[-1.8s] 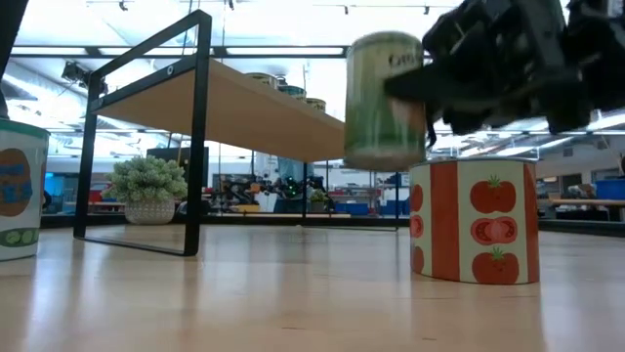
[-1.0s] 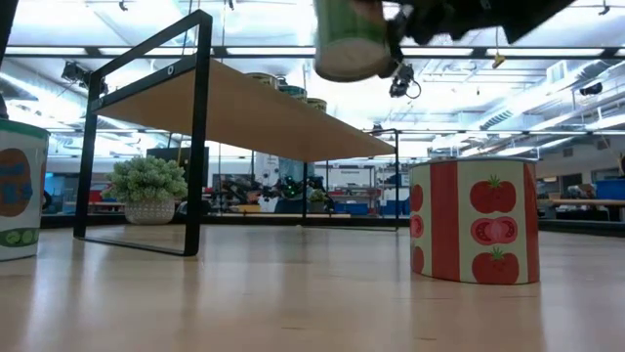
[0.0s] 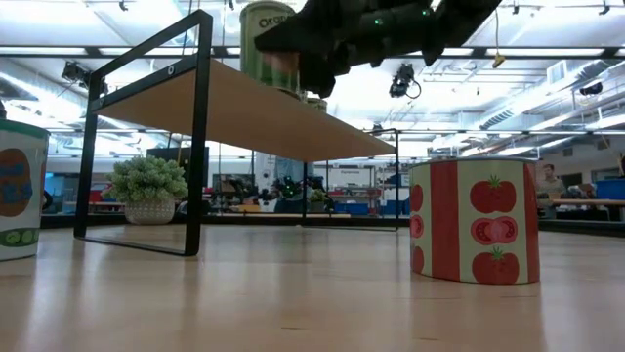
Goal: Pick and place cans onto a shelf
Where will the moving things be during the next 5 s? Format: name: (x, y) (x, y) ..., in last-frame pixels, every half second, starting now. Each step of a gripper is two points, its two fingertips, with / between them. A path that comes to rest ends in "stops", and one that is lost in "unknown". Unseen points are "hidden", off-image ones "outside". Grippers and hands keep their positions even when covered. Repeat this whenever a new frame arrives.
orange-labelled can: (270, 51) (271, 55) (272, 58) (270, 61) (266, 62) (256, 65) (254, 66) (254, 66) (254, 66) (251, 66) (239, 72)
robot's left gripper: outside outside outside outside outside outside (266, 7)/outside (278, 28)/(263, 3) (290, 48)/(268, 34) (284, 54)/(261, 39) (272, 69)/(248, 60)
robot's right gripper: (254, 48)/(259, 78) (255, 67)/(264, 95) (261, 49)/(271, 81) (283, 30)/(289, 63) (300, 64)/(308, 88) (289, 77)/(307, 93) (323, 57)/(336, 75) (369, 47)/(376, 64) stops

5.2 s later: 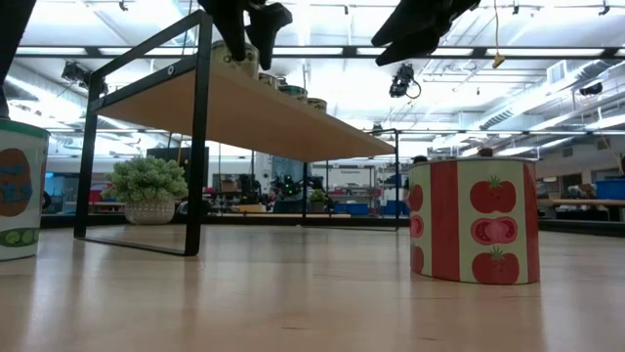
robot's left gripper: (266, 71)/(242, 62) (259, 73)/(235, 67) (256, 73)/(231, 68) (257, 72)/(234, 71) (269, 47)/(255, 38) outside outside outside outside outside outside
robot's right gripper: (372, 44)/(378, 63) (372, 44)/(378, 63) (372, 44)/(378, 63) (372, 44)/(378, 63) (373, 37)/(378, 59) outside/(384, 37) outside/(399, 15) outside/(401, 17) outside/(400, 17) outside/(400, 14) outside/(399, 12)

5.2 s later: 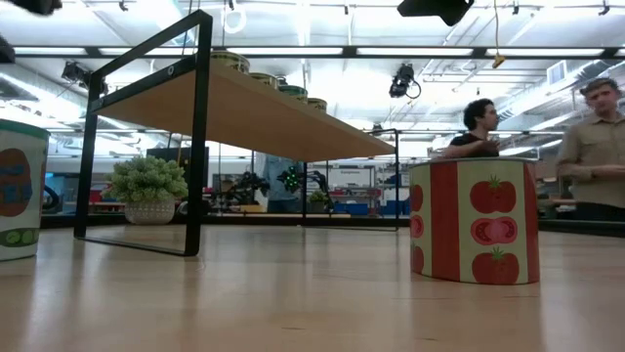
white peas and carrots can: (6, 190) (12, 190) (15, 190) (18, 190) hidden hidden hidden hidden hidden (315, 82) (306, 85)
robot's left gripper: outside outside (7, 177)/outside (37, 180)/outside (23, 187)/outside outside outside outside (308, 48)/(326, 20) (309, 91)/(327, 73) (305, 99)/(321, 84)
robot's right gripper: outside/(400, 13) outside/(397, 19) outside/(393, 24) outside/(393, 25) outside/(393, 25) outside/(390, 29) outside/(390, 24) outside/(410, 14) outside/(412, 22) stops

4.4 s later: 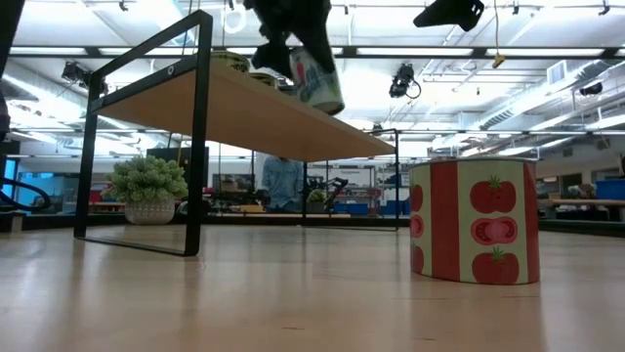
white peas and carrots can: (316, 81) (308, 84) (303, 86) (303, 87) (303, 87) (306, 89) (313, 95) (323, 102) (332, 107) (337, 111) (341, 114)
robot's left gripper: (312, 87)/(331, 68) (302, 101)/(317, 87) (318, 61)/(333, 49) outside outside outside outside outside stops
robot's right gripper: outside/(416, 23) outside/(416, 21) outside/(414, 24) outside/(370, 28) (315, 50)/(336, 70) (297, 79)/(328, 92) (301, 90)/(335, 99) (308, 103)/(338, 103) (321, 116)/(347, 110) (324, 120)/(349, 112) (333, 117)/(357, 112)

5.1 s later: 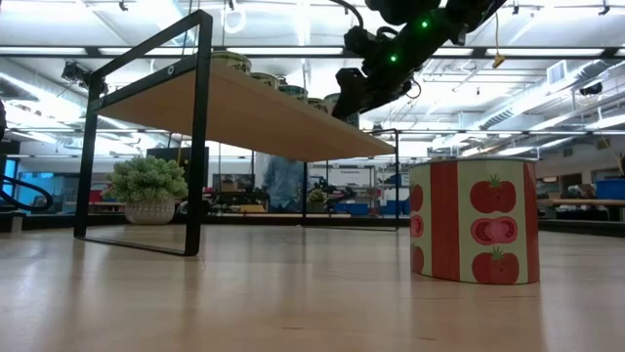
red tomato can: (474, 221) (474, 221) (474, 221) (474, 221) (474, 221) (474, 221) (474, 221) (474, 221) (474, 221) (462, 217) (403, 148)
robot's right gripper: (334, 118)/(358, 112) (337, 115)/(361, 109) (345, 60)/(367, 66) outside/(349, 6) outside/(395, 47) (518, 86)/(431, 141) (543, 157)/(455, 188) (545, 185)/(458, 209) (486, 213)/(407, 233) (442, 239)/(393, 243) (368, 157)/(361, 172)

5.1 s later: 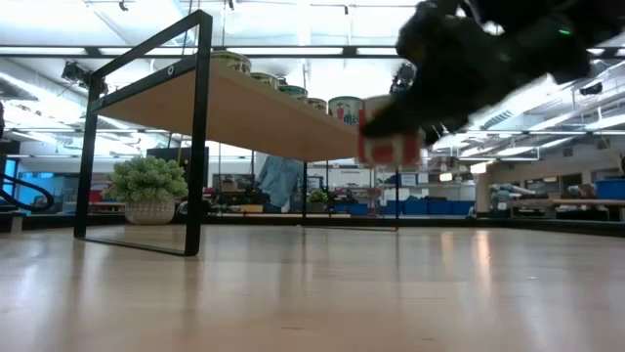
red tomato can: (389, 131) (368, 122) (346, 113) (325, 105) (325, 107) (324, 109) stops
robot's right gripper: (358, 137)/(358, 153) (331, 86)/(346, 102) (296, 96)/(318, 106) (298, 111)/(322, 119) (297, 119)/(326, 131) (298, 106)/(328, 117) (304, 70)/(329, 78) (302, 60)/(317, 84) (313, 99)/(329, 115) (314, 94)/(329, 112) outside/(376, 36)

